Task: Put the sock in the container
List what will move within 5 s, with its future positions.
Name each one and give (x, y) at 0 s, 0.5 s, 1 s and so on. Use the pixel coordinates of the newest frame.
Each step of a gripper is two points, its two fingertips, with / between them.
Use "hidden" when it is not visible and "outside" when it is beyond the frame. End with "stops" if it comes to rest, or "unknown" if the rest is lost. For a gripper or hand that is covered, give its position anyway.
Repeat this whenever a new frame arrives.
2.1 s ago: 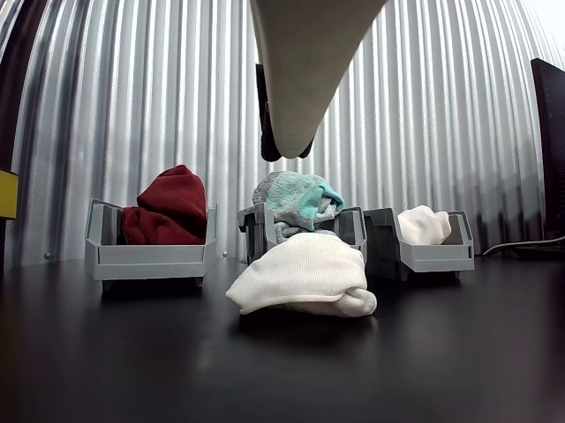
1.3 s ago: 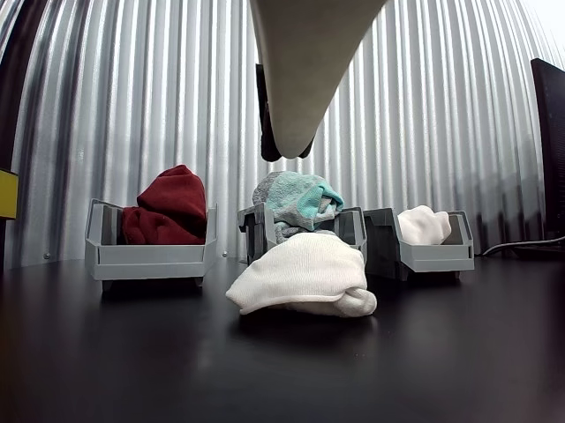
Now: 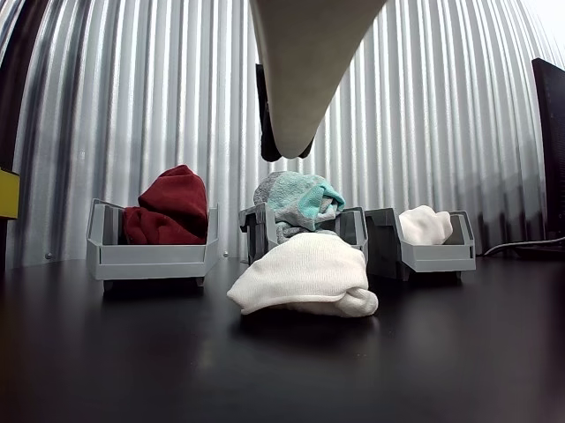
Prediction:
white sock: (305, 277) (305, 277) (305, 277) (305, 277) (305, 277) (301, 277) (286, 276) (271, 275) (267, 275) (257, 275) (251, 275)
white robot gripper: (290, 156)/(282, 159) (290, 156)/(282, 159) (290, 136)/(281, 139) (290, 106)/(281, 108) outside outside outside (287, 204)/(281, 204) (288, 209)/(278, 208) (288, 219)/(276, 213) (288, 235)/(275, 224)

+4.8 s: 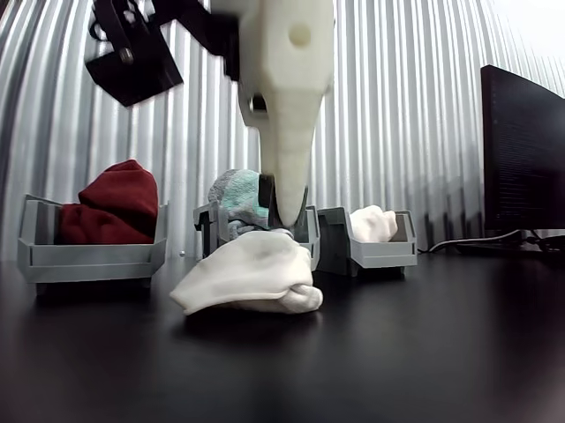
white sock: (251, 275) (251, 275) (252, 277) (258, 277) (266, 239) (267, 169) (268, 112) (269, 106) (269, 123) (269, 140) (269, 152)
white robot gripper: (288, 226)/(275, 216) (288, 249)/(275, 237) (288, 286)/(276, 269) (288, 277)/(280, 270) (289, 231)/(282, 228) (287, 166)/(281, 165) (286, 112)/(281, 113) (288, 106)/(282, 109) (286, 124)/(281, 126) (284, 142)/(280, 143) (283, 154)/(279, 155)

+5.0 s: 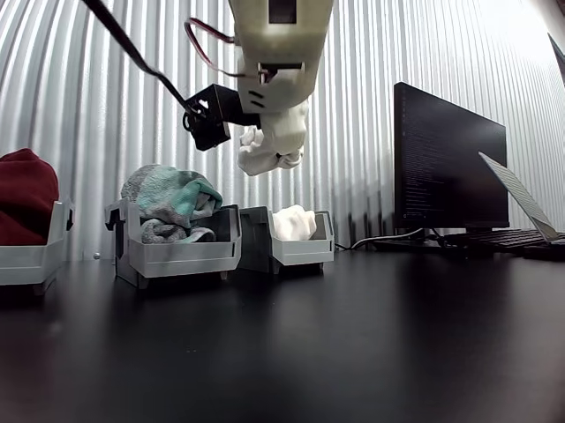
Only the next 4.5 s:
white sock: (269, 152) (270, 182) (268, 195) (273, 223) (288, 223) (340, 223) (366, 223) (373, 223) (381, 224) (382, 224)
white robot gripper: (283, 154)/(279, 155) (283, 183)/(279, 182) (287, 188)/(280, 178) (287, 185)/(280, 176) (284, 162)/(279, 155) (284, 88)/(280, 86) outside outside outside (287, 31)/(280, 33)

